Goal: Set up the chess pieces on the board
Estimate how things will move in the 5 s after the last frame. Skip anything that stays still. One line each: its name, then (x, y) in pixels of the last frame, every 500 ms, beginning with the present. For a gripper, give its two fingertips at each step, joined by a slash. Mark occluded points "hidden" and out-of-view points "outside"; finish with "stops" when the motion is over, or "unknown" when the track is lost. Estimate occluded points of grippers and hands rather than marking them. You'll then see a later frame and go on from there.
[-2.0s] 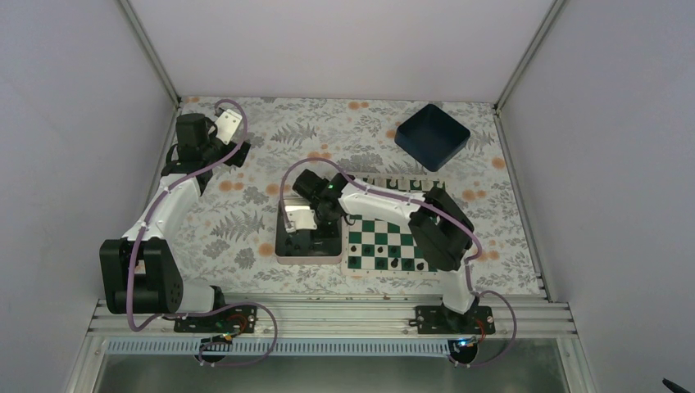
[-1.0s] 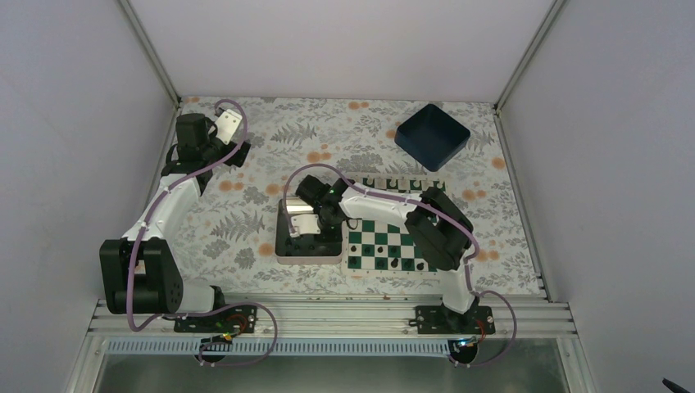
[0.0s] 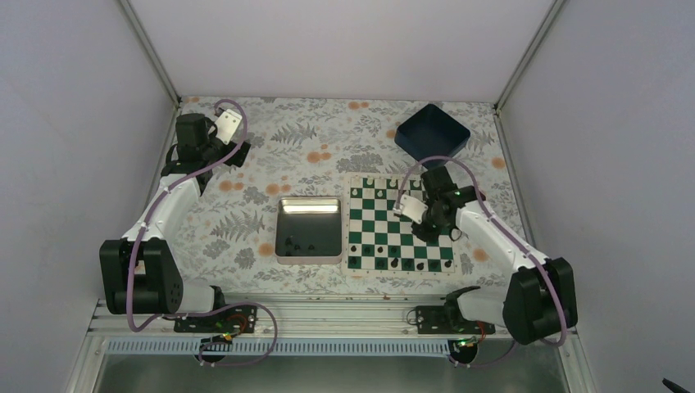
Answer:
robot's right gripper: (416, 231)/(416, 228) (412, 247)/(413, 244) (408, 250)/(408, 248) (406, 252)/(409, 241) (349, 220)/(349, 204) (301, 238)/(298, 223) (288, 246)/(285, 232) (287, 246)/(284, 235) (287, 243)/(286, 241) (305, 201)/(305, 199) (374, 246)/(374, 244)

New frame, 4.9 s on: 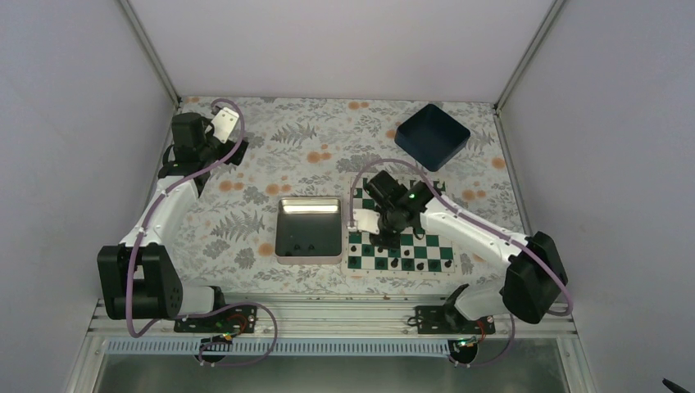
robot's right gripper: (372, 240)/(372, 238) (369, 261)/(369, 259) (365, 259)/(365, 257) (367, 262)/(367, 260) (366, 263)/(366, 251) (320, 230)/(318, 213) (284, 218)/(280, 199) (306, 255)/(303, 241) (304, 258)/(300, 244) (300, 256)/(297, 242) (297, 253)/(296, 244)

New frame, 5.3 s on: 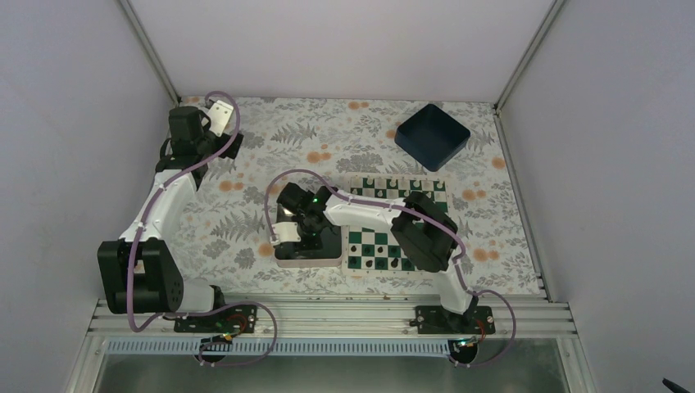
robot's left gripper: (206, 117)/(240, 133) (205, 117)/(239, 133) (203, 116)/(238, 131) (205, 116)/(239, 131) (205, 116)/(239, 131) (206, 117)/(239, 132) (206, 117)/(239, 132) (206, 117)/(240, 133) (273, 127)/(276, 131) (300, 185)/(300, 185) (308, 209)/(308, 209)
robot's right gripper: (297, 251)/(296, 248) (297, 218)/(297, 217) (388, 189)/(388, 187) (416, 238)/(417, 236) (418, 248)/(419, 246) (420, 252)/(421, 250) (419, 251)/(420, 248) (415, 226)/(422, 210) (361, 203)/(365, 186) (381, 193)/(397, 165) (395, 178)/(415, 153)

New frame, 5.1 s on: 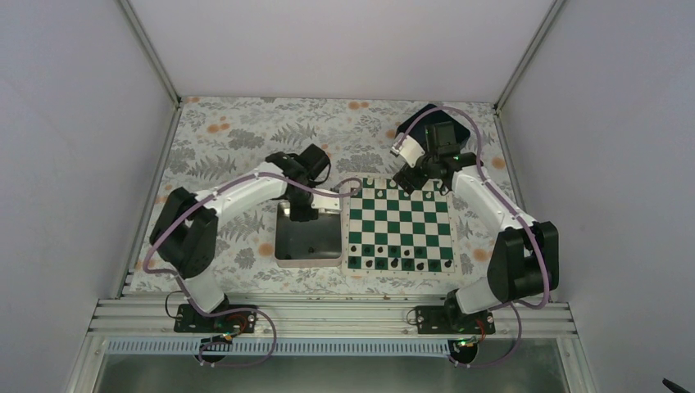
square metal tin: (308, 232) (308, 231) (307, 228) (300, 220) (293, 212) (290, 208) (289, 208) (289, 208) (279, 211) (266, 215) (264, 215)
black chess pawn: (311, 251) (311, 248) (311, 244) (305, 236) (298, 229) (295, 225) (294, 225) (293, 225) (285, 226) (274, 227) (273, 227)
black chess pawn: (288, 256) (288, 254) (288, 251) (282, 244) (276, 237) (273, 233) (273, 233) (273, 233) (266, 237) (257, 242) (256, 242)
robot's left gripper: (312, 215)/(312, 215) (320, 209)/(320, 209) (305, 202)/(305, 202) (276, 188)/(276, 188) (264, 187)/(264, 187) (251, 195)/(251, 195) (271, 185)/(271, 185) (262, 193)/(262, 193) (248, 202)/(248, 202) (232, 215)/(232, 215) (263, 205)/(263, 205)

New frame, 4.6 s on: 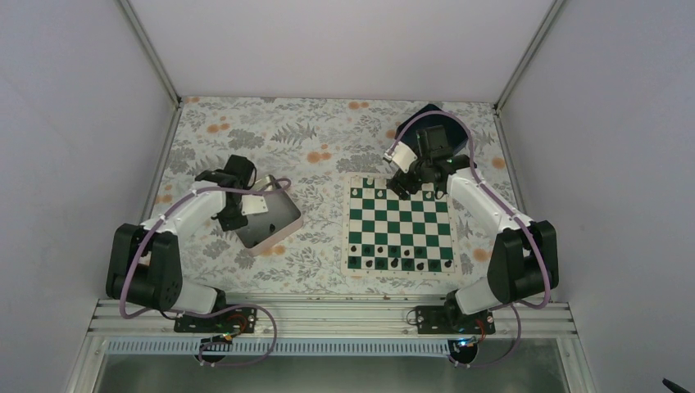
square metal tin: (264, 215) (264, 215) (264, 215) (277, 210) (290, 202) (292, 200) (292, 200) (290, 204) (288, 210) stops
black chess pawn: (273, 227) (273, 227) (273, 227) (288, 219) (304, 209) (307, 204) (307, 204) (307, 208) (306, 213) stops
black chess pawn: (256, 242) (256, 242) (256, 242) (275, 238) (298, 228) (305, 225) (305, 225) (306, 229) (306, 234) stops
robot's left gripper: (232, 219)/(232, 219) (272, 207)/(272, 207) (292, 209)/(292, 209) (309, 205)/(309, 205) (320, 192)/(320, 192) (316, 183)/(316, 183) (290, 145)/(290, 145) (293, 159)/(293, 159) (281, 175)/(281, 175) (277, 177)/(277, 177) (274, 180)/(274, 180)
robot's right gripper: (387, 186)/(406, 160) (387, 187)/(405, 161) (388, 186)/(406, 160) (389, 186)/(407, 160) (389, 186)/(408, 160) (389, 187)/(408, 161) (390, 187)/(408, 161) (390, 188)/(409, 162) (361, 199)/(374, 171) (336, 198)/(338, 194) (322, 203)/(323, 202)

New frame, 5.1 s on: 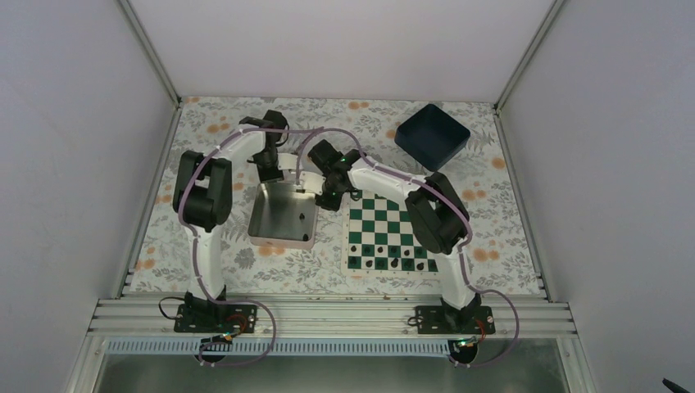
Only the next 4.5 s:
square metal tin: (283, 214) (279, 223) (275, 228) stops
robot's left gripper: (274, 181)/(274, 181) (269, 192)/(269, 192) (258, 197)/(258, 197) (244, 192)/(244, 192) (233, 186)/(235, 192) (227, 172)/(238, 199) (224, 171)/(235, 198) (224, 172)/(236, 198) (224, 167)/(235, 194) (222, 162)/(236, 188)
robot's right gripper: (321, 204)/(321, 203) (311, 200)/(312, 199) (305, 200)/(305, 199) (294, 215)/(294, 200) (291, 226)/(291, 209) (289, 226)/(288, 213) (289, 227)/(288, 218) (290, 225)/(290, 223) (309, 200)/(310, 198) (407, 216)/(408, 215)

